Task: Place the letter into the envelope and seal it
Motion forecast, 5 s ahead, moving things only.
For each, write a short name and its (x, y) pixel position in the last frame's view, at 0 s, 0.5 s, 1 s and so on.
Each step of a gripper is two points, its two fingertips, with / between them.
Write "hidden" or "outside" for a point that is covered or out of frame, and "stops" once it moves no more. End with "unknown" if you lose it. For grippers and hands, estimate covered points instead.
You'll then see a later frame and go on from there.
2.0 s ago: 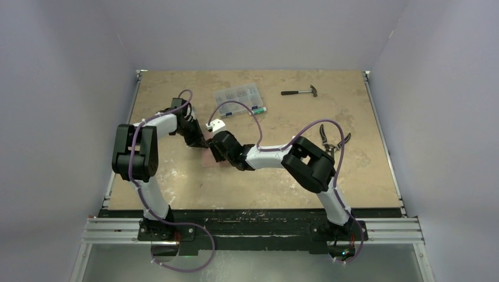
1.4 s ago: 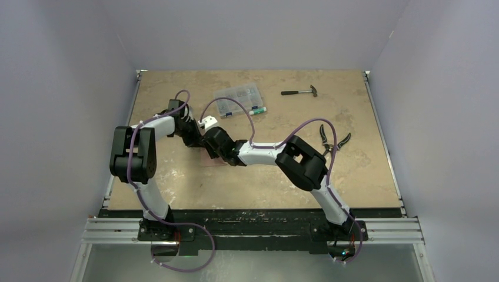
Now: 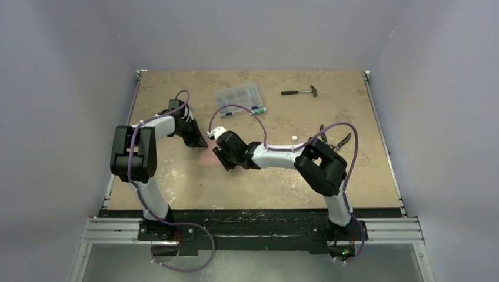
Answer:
robot's left gripper: (206, 147)/(207, 146) (206, 147)/(207, 146) (206, 147)/(207, 146) (206, 146)/(207, 146) (207, 146)/(208, 146) (207, 140)/(209, 138) (210, 118)/(217, 116) (223, 119)/(231, 117) (224, 121)/(232, 119) stops
robot's right gripper: (224, 164)/(228, 160) (220, 138)/(221, 137) (213, 146)/(215, 145) (214, 145)/(217, 144) (220, 136)/(223, 135) (233, 126)/(240, 125) (267, 107)/(279, 108) (264, 112)/(273, 105) (260, 111)/(266, 103) (260, 115)/(264, 108) (258, 123)/(262, 117)

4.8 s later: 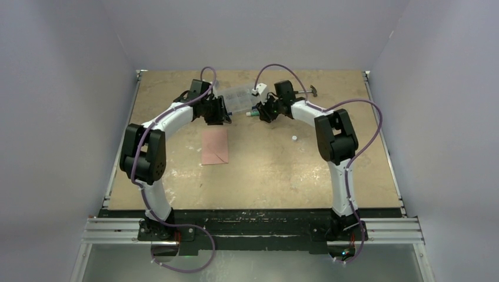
green and white glue stick: (255, 114) (250, 115) (247, 116) (241, 122) (239, 124) (237, 125) (238, 129) (243, 115) (240, 102) (235, 96) (236, 96)
robot's left gripper: (224, 123)/(231, 121) (224, 124)/(231, 123) (223, 125)/(230, 124) (220, 127)/(226, 125) (217, 127)/(223, 125) (212, 126)/(218, 124) (211, 124)/(217, 122) (212, 109)/(225, 105) (225, 91)/(232, 92) (234, 92)/(236, 93) (241, 94)/(241, 95)
robot's right gripper: (260, 119)/(263, 113) (253, 121)/(261, 111) (248, 122)/(257, 112) (247, 130)/(255, 120) (242, 131)/(251, 117) (237, 133)/(241, 125) (241, 133)/(242, 130) (248, 125)/(249, 123) (237, 99)/(238, 98) (235, 100)/(235, 99) (236, 111)/(238, 104)

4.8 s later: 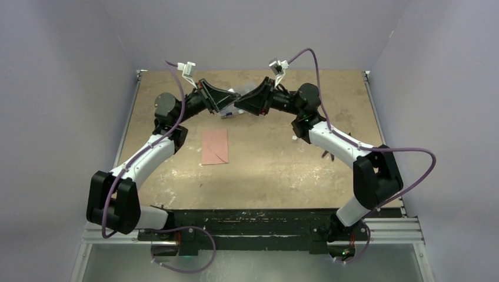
green and white glue stick: (235, 96) (237, 95) (238, 94) (238, 92) (238, 89) (238, 88) (235, 89) (232, 92) (235, 88) (238, 83) (239, 81)
robot's left gripper: (240, 94)/(240, 95) (241, 89)/(242, 90) (242, 90)/(243, 92) (243, 88)/(244, 89) (243, 87)/(244, 88) (244, 85)/(244, 86) (243, 81)/(243, 82) (233, 86)/(236, 84) (237, 89)/(240, 87) (242, 79)/(244, 78) (243, 75)/(245, 74)
robot's right gripper: (234, 103)/(235, 101) (241, 117)/(242, 109) (239, 111)/(239, 107) (238, 100)/(238, 99) (236, 97)/(236, 96) (241, 102)/(240, 97) (237, 97)/(237, 96) (234, 95)/(237, 94) (248, 87)/(263, 87) (245, 93)/(246, 100) (245, 91)/(244, 94)

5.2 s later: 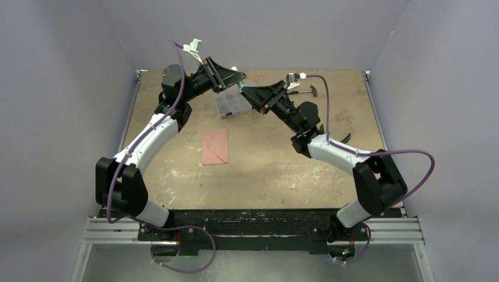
green and white glue stick: (239, 80) (238, 83) (235, 85) (230, 92) (231, 80) stops
robot's left gripper: (243, 75)/(245, 74) (242, 78)/(244, 77) (239, 80)/(240, 78) (228, 90)/(231, 87) (233, 73)/(235, 72) (236, 67)/(237, 69) (238, 71)/(238, 74) (238, 72)/(238, 75) (230, 66)/(233, 66) (227, 81)/(230, 78) (236, 71)/(238, 72)
robot's right gripper: (243, 87)/(243, 91) (241, 88)/(241, 91) (239, 91)/(239, 91) (231, 98)/(236, 96) (253, 83)/(255, 85) (240, 98)/(233, 98) (240, 90)/(235, 88) (237, 87)/(235, 86) (230, 80)/(231, 79) (227, 86)/(237, 85) (251, 86)/(257, 82)

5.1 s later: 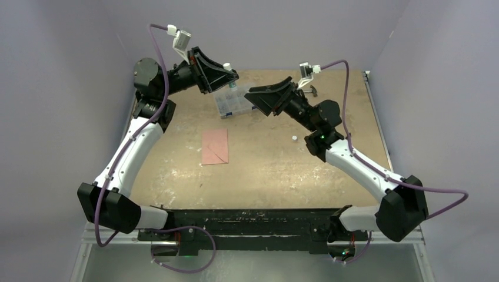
green and white glue stick: (230, 76) (230, 79) (230, 79) (231, 79) (228, 73) (224, 79) (225, 83) (226, 86) (229, 89) stops
robot's left gripper: (237, 71)/(238, 74) (237, 73)/(237, 76) (237, 73)/(237, 76) (237, 73)/(237, 76) (235, 69)/(236, 71) (225, 74)/(228, 73) (226, 78)/(229, 76) (231, 82)/(233, 84) stops
robot's right gripper: (246, 93)/(250, 88) (237, 90)/(237, 87) (235, 95)/(233, 89) (232, 93)/(231, 90) (229, 87)/(229, 86) (227, 85)/(228, 85) (228, 88)/(236, 84) (224, 98)/(236, 83) (220, 101)/(226, 93) (220, 94)/(222, 91) (218, 101)/(226, 89)

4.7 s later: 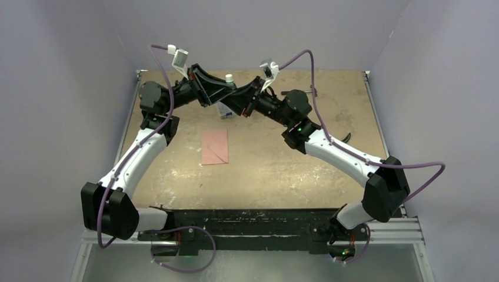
robot's left gripper: (235, 85)/(236, 86) (236, 83)/(237, 86) (238, 92)/(238, 95) (238, 93)/(238, 96) (237, 88)/(237, 92) (239, 91)/(240, 94) (236, 94)/(238, 96) (233, 99)/(235, 100) (233, 100)/(236, 101) (233, 101)/(236, 101) (236, 103)/(239, 105)
robot's right gripper: (219, 96)/(221, 94) (236, 101)/(244, 87) (236, 92)/(240, 83) (233, 88)/(234, 84) (228, 82)/(229, 80) (230, 76)/(231, 75) (245, 78)/(258, 77) (284, 121)/(304, 127) (286, 136)/(299, 139) (290, 137)/(297, 139) (287, 132)/(290, 132)

